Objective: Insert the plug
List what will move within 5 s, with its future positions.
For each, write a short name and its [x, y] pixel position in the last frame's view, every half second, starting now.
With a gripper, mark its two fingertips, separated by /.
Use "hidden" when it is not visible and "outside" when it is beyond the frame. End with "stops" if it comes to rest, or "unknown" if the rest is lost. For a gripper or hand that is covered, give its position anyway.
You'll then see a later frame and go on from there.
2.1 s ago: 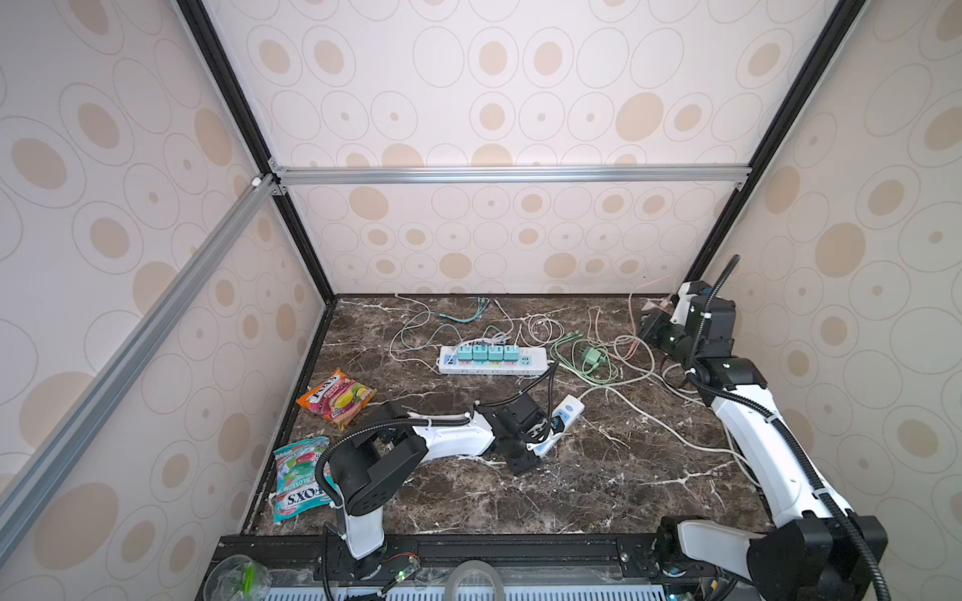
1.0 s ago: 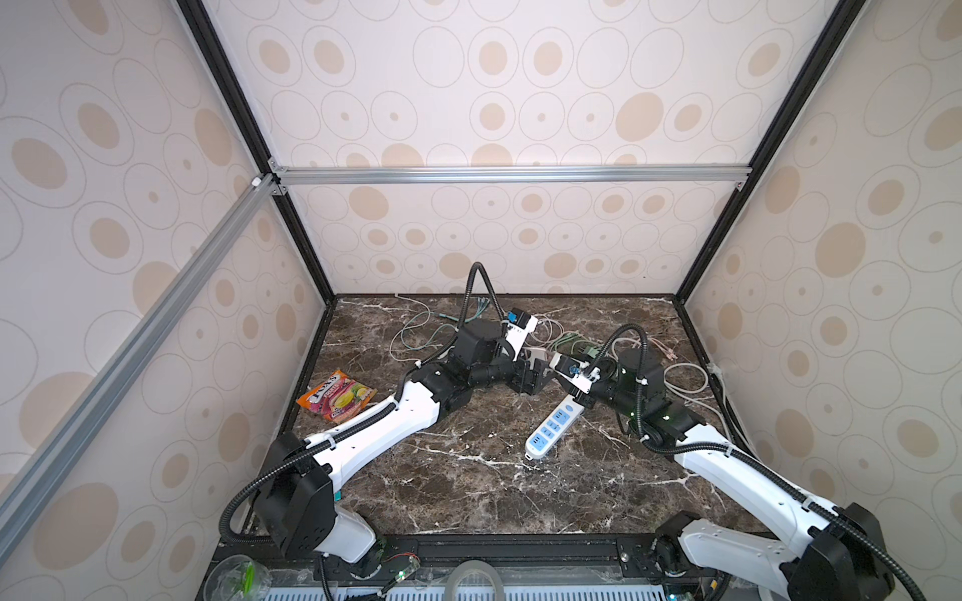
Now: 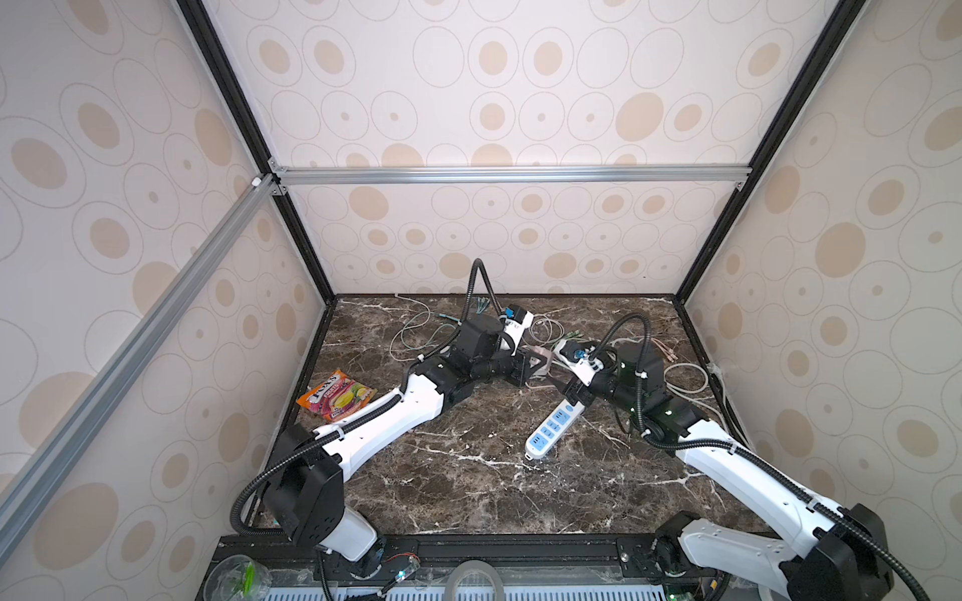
small white power strip with blue sockets: [555, 427] [559, 437] [563, 446] stops
pink charger plug with cable: [540, 359] [534, 359] [529, 359] [543, 355] [558, 327] [559, 328] [560, 339] [574, 348] [589, 350] [586, 344] [566, 339]
left gripper: [546, 364]/[540, 353] [540, 364]/[534, 354] [535, 365]/[529, 354] [549, 363]/[542, 353] [564, 336]/[558, 327] [564, 337]/[558, 328] [565, 347]/[559, 338] [577, 356]/[571, 346] [592, 359]/[585, 348] [590, 352]/[583, 343] [571, 349]/[562, 340]
right gripper: [559, 388]/[567, 379] [567, 400]/[574, 391] [574, 412]/[581, 404] [582, 392]/[590, 381] [579, 341]/[596, 325] [581, 335]/[589, 315] [615, 279]/[619, 262] [654, 261]/[656, 244] [649, 304]/[655, 288] [627, 337]/[637, 321] [594, 376]/[603, 361]

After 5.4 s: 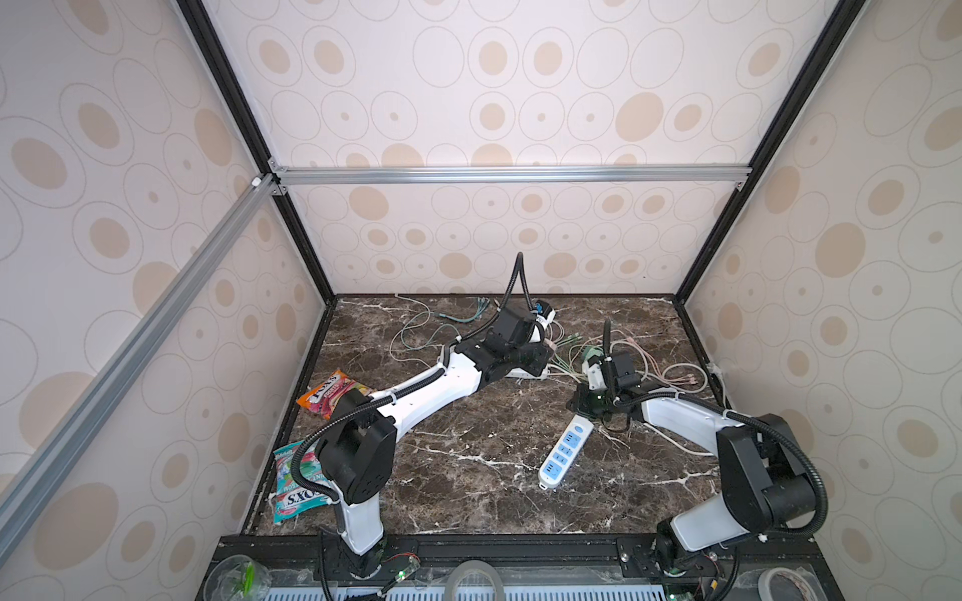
pink charger plug with cable: [550, 335] hidden [559, 382] [559, 383] [563, 396] [565, 404] hidden hidden hidden hidden hidden
left gripper: [555, 347]/[546, 338] [561, 386]/[552, 379] [564, 389]/[556, 379] [564, 391]/[556, 380] [566, 404]/[560, 393] [572, 418]/[566, 407] [579, 431]/[573, 420] [578, 435]/[572, 424] stops
right gripper: [568, 407]/[576, 394] [577, 406]/[588, 391] [589, 398]/[606, 383] [594, 395]/[615, 379] [591, 369]/[606, 353] [590, 354]/[602, 339] [593, 357]/[604, 344] stops

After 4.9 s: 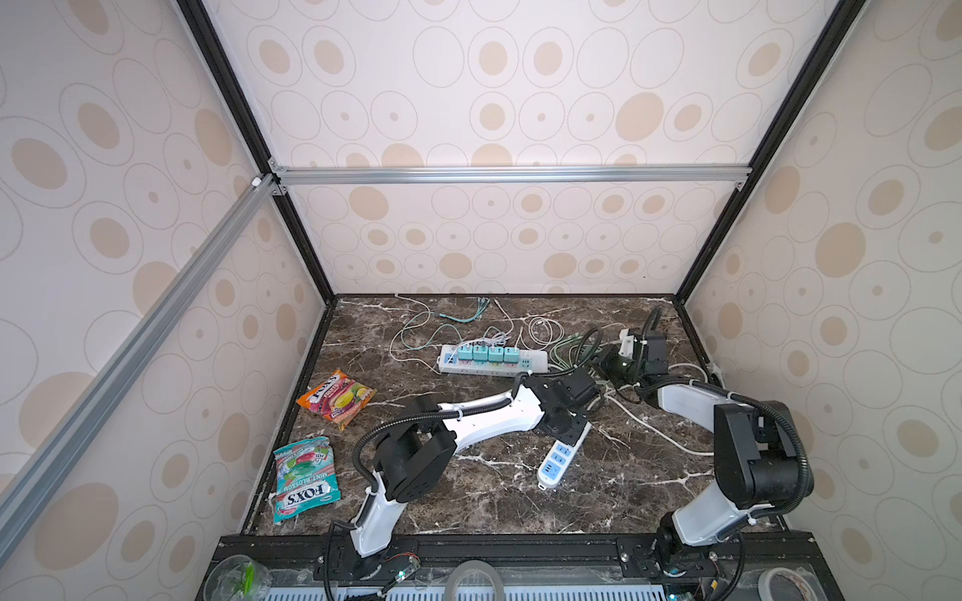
small white power strip with blue sockets: [564, 452] [564, 452] [564, 452] [562, 455] [555, 462] [547, 470] [533, 460] [521, 447] stops
left gripper: [577, 439]/[571, 428] [577, 440]/[571, 430] [579, 444]/[569, 435] [576, 452]/[565, 443] [568, 466]/[556, 457] [559, 474]/[547, 465] [544, 466]/[536, 454] [530, 454]/[527, 440] [528, 448]/[523, 433] [526, 439]/[514, 420] [521, 435]/[509, 417]
right gripper: [592, 364]/[603, 350] [592, 365]/[603, 351] [592, 367]/[603, 354] [593, 371]/[602, 358] [589, 381]/[597, 368] [575, 392]/[583, 379] [572, 409]/[579, 397] [580, 425]/[586, 412] [586, 403]/[594, 389] [582, 356]/[593, 358] [585, 358]/[597, 363]

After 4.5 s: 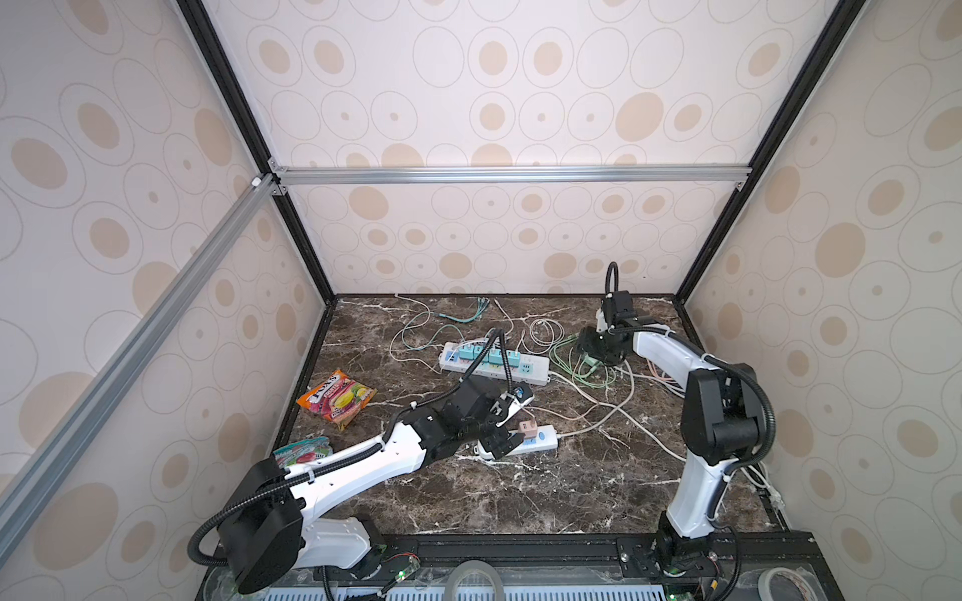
green charger plug with cable: [592, 358] hidden hidden hidden hidden [601, 287] [560, 285] [479, 334] hidden hidden [448, 443]
left gripper: [525, 439]/[513, 419] [521, 435]/[509, 417] [517, 432]/[505, 415] [513, 428]/[501, 413] [508, 419]/[497, 406] [504, 410]/[494, 400] [498, 365]/[485, 369] [436, 365]/[427, 355] [427, 383]/[420, 369] [433, 404]/[427, 389] [463, 425]/[458, 409]
right gripper: [582, 355]/[594, 361] [585, 359]/[597, 363] [588, 363]/[601, 366] [591, 367]/[604, 368] [593, 333]/[606, 331] [595, 300]/[607, 293] [554, 291]/[566, 283] [474, 342]/[483, 333] [453, 391]/[461, 381] [446, 436]/[452, 425] [457, 431]/[467, 436]

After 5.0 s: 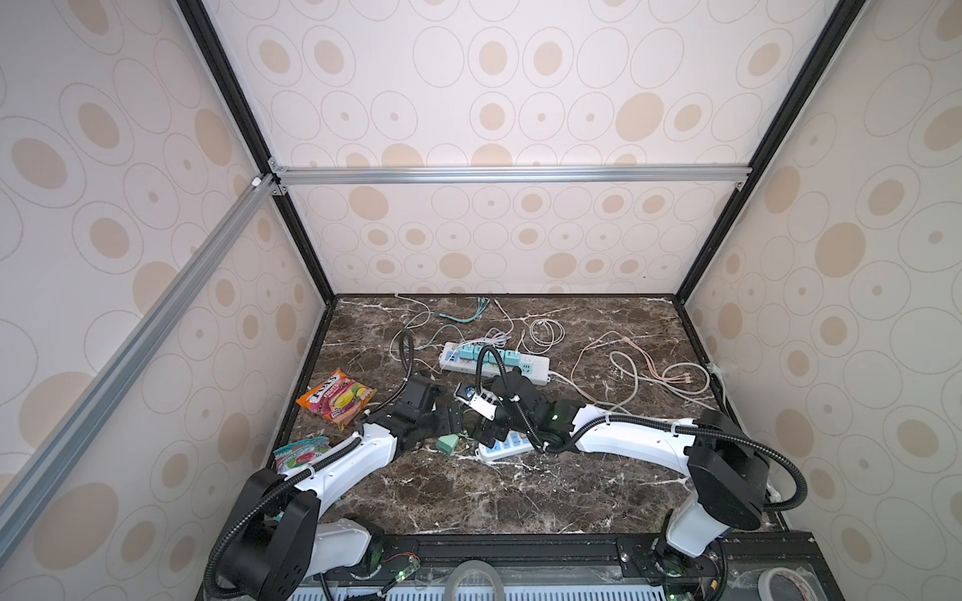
green charger plug with cable: [448, 443] hidden hidden hidden hidden [470, 392] [481, 379] [486, 377] [486, 377] [480, 378] [454, 374]
left gripper: [463, 425]/[458, 409] [478, 454]/[478, 437] [473, 454]/[474, 439] [468, 454]/[469, 441] [469, 435]/[466, 425] [475, 403]/[465, 395] [485, 387]/[476, 380] [489, 385]/[480, 377] [489, 384]/[480, 377] [483, 386]/[474, 378] [458, 384]/[448, 376]
right gripper: [457, 431]/[467, 436] [476, 397]/[490, 412] [483, 393]/[496, 407] [490, 389]/[503, 403] [500, 376]/[512, 391] [508, 359]/[522, 377] [499, 371]/[516, 386] [507, 374]/[522, 388] [509, 377]/[523, 389] [511, 367]/[522, 377] [513, 347]/[523, 359]

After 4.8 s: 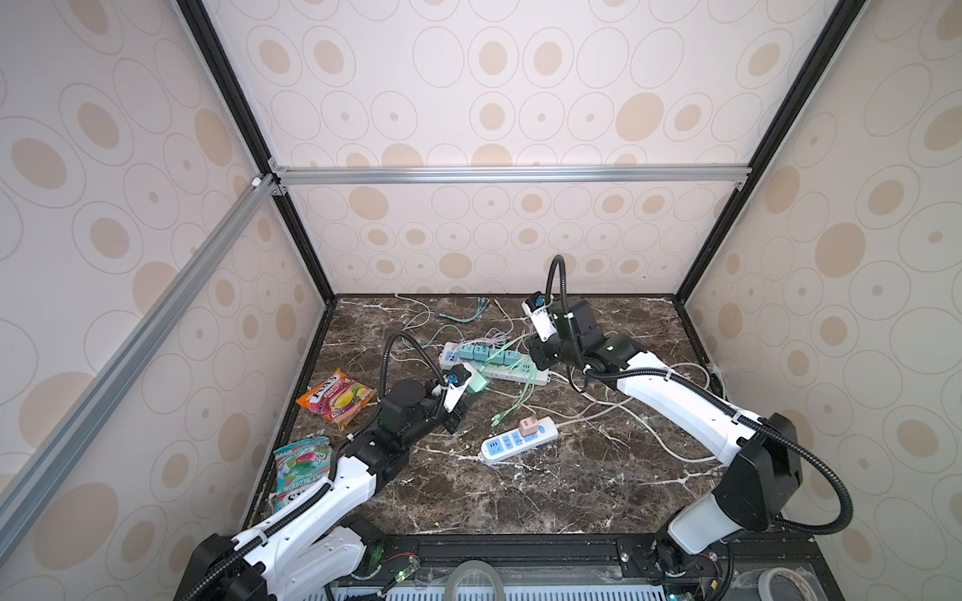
green charger plug with cable: [475, 382] [422, 363] [430, 367] [442, 375] [444, 378] [445, 380] [446, 382] [430, 376] [412, 365] [401, 356] [392, 355]
left gripper: [478, 391]/[469, 382] [429, 373]/[416, 368] [436, 378]/[424, 369] [447, 386]/[435, 377] [448, 388]/[436, 379] [450, 391]/[438, 382] [451, 392]/[439, 383] [434, 386]/[424, 379] [419, 376]/[407, 370] [410, 369]/[396, 363] [401, 368]/[388, 362]
right gripper: [525, 346]/[531, 356] [497, 349]/[512, 363] [474, 362]/[496, 377] [469, 374]/[493, 388] [469, 380]/[490, 395] [475, 381]/[488, 393] [475, 383]/[486, 392] [517, 316]/[523, 313] [585, 293]/[592, 290] [585, 296]/[594, 296] [507, 343]/[522, 355]

